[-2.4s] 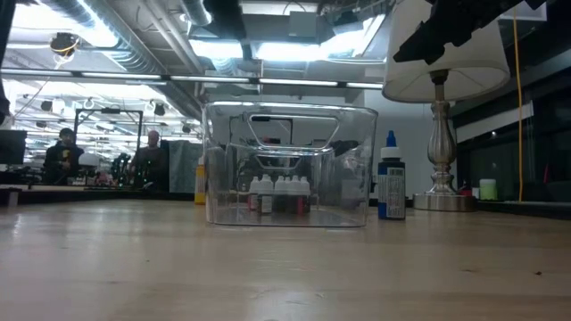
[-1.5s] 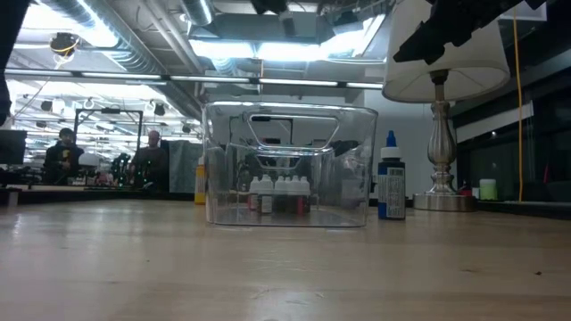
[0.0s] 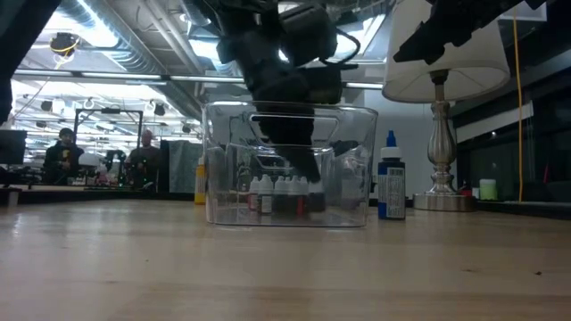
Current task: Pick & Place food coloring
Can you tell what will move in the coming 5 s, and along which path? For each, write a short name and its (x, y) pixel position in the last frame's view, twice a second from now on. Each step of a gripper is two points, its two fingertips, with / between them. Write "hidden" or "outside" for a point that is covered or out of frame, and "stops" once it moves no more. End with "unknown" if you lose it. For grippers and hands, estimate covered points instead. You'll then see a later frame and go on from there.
robot's left gripper: (315, 181)/(315, 181) (314, 180)/(315, 178) (326, 85)/(324, 79) outside outside outside outside outside outside outside outside

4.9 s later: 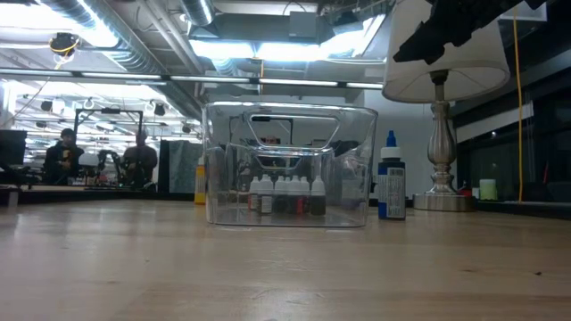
red food coloring bottle: hidden (278, 2) (263, 90) (257, 144) (255, 161) (254, 165) stops
robot's left gripper: outside outside (267, 86)/(265, 76) (261, 141)/(259, 134) (259, 153)/(258, 145) (258, 135)/(257, 124) (223, 58)/(226, 37) (185, 63)/(195, 58) (201, 85)/(209, 85) (200, 139)/(206, 135) (205, 167)/(208, 162)

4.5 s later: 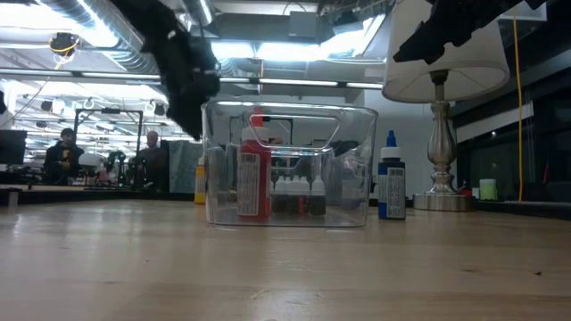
yellow food coloring bottle: (202, 179) (202, 179) (214, 154) (226, 128) (247, 122) (270, 121) (294, 120) (296, 148) (301, 162) (302, 167) (303, 173)
robot's left gripper: (200, 139)/(206, 135) (205, 167)/(208, 162) (207, 175)/(210, 172) (224, 139)/(226, 136) (238, 41)/(241, 32) (273, 45)/(279, 32) (296, 116)/(305, 107) (299, 141)/(309, 135) (300, 153)/(313, 148) (300, 158)/(312, 154) (304, 170)/(316, 167)

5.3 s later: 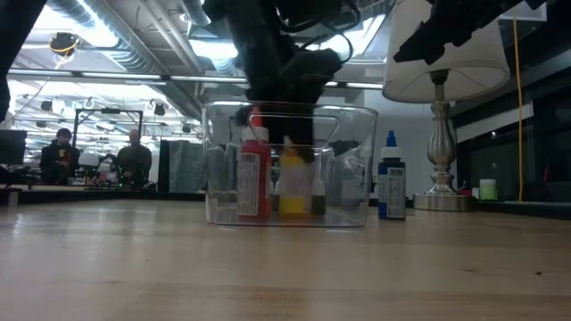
robot's left gripper: (296, 166)/(308, 163) (286, 169)/(300, 165) (301, 89)/(314, 81) (228, 21)/(234, 13) (174, 49)/(174, 49) (147, 47)/(147, 47) (150, 77)/(150, 77) (152, 80)/(152, 80) stops
robot's right gripper: (399, 54)/(394, 61) (399, 54)/(394, 61) (399, 54)/(394, 61) (399, 54)/(394, 61) (399, 54)/(394, 61) (399, 54)/(394, 61) (399, 54)/(394, 61) (399, 54)/(394, 61) (397, 51)/(392, 60) (384, 8)/(379, 22) (367, 9)/(364, 22)

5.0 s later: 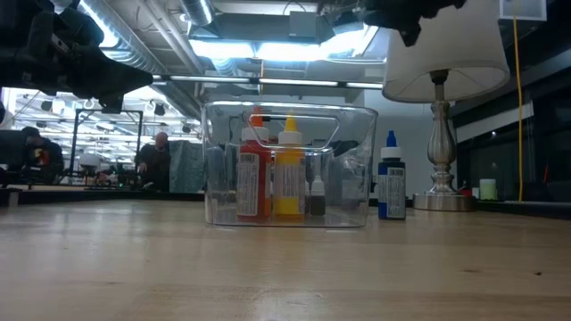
purple food coloring bottle: (351, 182) (351, 182) (351, 182) (351, 182) (351, 182) (351, 182) (351, 182) (342, 173) (319, 98) (334, 47) (344, 57)
robot's right gripper: (367, 9)/(364, 22) (332, 66)/(339, 75) (337, 121)/(345, 118) (346, 144)/(353, 138) (344, 148)/(353, 143) (347, 173)/(355, 165) (348, 174)/(355, 168) (353, 170)/(356, 167) (322, 92)/(325, 94) (340, 38)/(341, 44) (399, 18)/(398, 29)

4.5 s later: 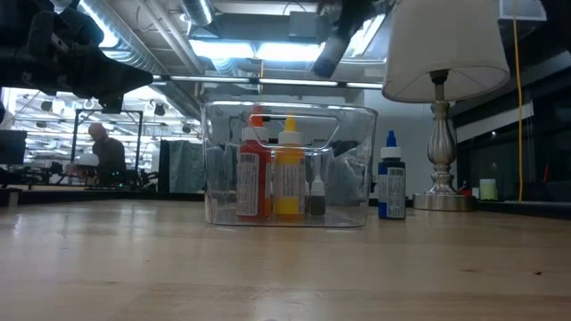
purple food coloring bottle: (334, 47) (344, 57) (354, 67) (349, 77) (329, 91) (337, 128) (331, 151) (327, 166) (327, 173) stops
robot's right gripper: (340, 38)/(341, 44) (399, 18)/(398, 29) (377, 38)/(370, 50) (365, 83)/(356, 90) (334, 72)/(328, 79) (346, 120)/(338, 124) (336, 143)/(328, 145) (333, 148)/(323, 150) (335, 97)/(329, 103) (319, 66)/(318, 77) (353, 88)/(352, 96)

